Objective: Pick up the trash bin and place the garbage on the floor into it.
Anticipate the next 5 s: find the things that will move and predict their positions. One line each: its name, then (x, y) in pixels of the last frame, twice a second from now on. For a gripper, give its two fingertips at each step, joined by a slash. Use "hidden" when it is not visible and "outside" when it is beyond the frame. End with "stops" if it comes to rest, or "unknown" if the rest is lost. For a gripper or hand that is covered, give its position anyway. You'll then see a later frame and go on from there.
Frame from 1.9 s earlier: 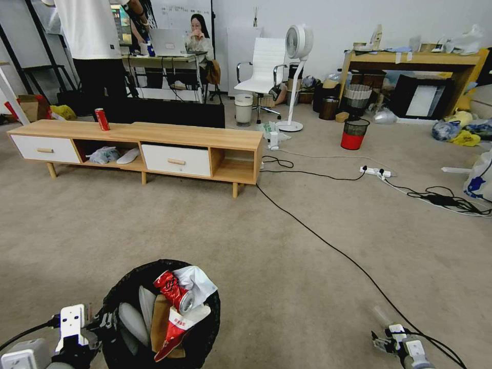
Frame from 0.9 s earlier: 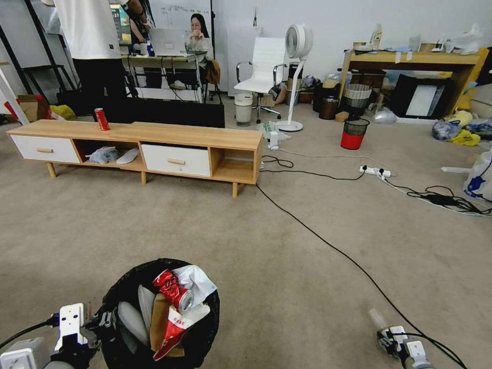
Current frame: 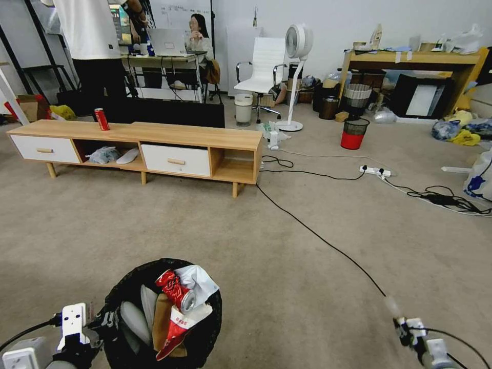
black-lined trash bin: (161, 318) (167, 323) (171, 329) (174, 331) stops
clear plastic bottle with green cap: (397, 314) (355, 237) (289, 196) (231, 178) (172, 176) (168, 223) (178, 248) (161, 273) (158, 278) (160, 278) (162, 289)
robot's left gripper: (117, 303)/(119, 303) (120, 308)/(122, 308) (126, 315)/(128, 315) (129, 318)/(131, 317) stops
robot's right gripper: (408, 313)/(398, 314) (369, 236)/(360, 238) (291, 194)/(284, 198) (229, 177)/(222, 182) (173, 178)/(166, 185) (171, 225)/(165, 236) (180, 248)/(175, 261) (166, 274)/(162, 288) (162, 276)/(154, 288) (164, 278)/(155, 288) (166, 291)/(157, 301)

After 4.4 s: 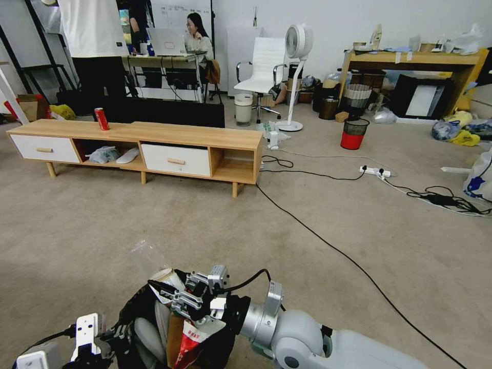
black-lined trash bin: (175, 331) (175, 331) (175, 331) (175, 331) (176, 331) (176, 331) (176, 331) (176, 331) (176, 328) (179, 322) (181, 317)
clear plastic bottle with green cap: (160, 276) (162, 287) (164, 298) (167, 303) (168, 304) (168, 316) (169, 327) (169, 326) (170, 323) (172, 318) (174, 313)
robot's left gripper: (131, 318)/(132, 318) (130, 318)/(132, 317) (130, 318)/(132, 318) (131, 319)/(133, 318) (131, 320)/(133, 319) (131, 320)/(133, 320) (131, 320)/(133, 319) (131, 319)/(133, 319) (131, 313)/(133, 313) (131, 310)/(133, 309) (137, 299)/(139, 299)
robot's right gripper: (163, 275)/(154, 285) (166, 290)/(157, 301) (166, 297)/(158, 307) (168, 302)/(160, 313) (174, 300)/(158, 318) (182, 294)/(156, 325) (182, 291)/(156, 323) (189, 266)/(163, 294) (284, 228)/(258, 237) (396, 244)/(358, 252) (457, 278)/(405, 283)

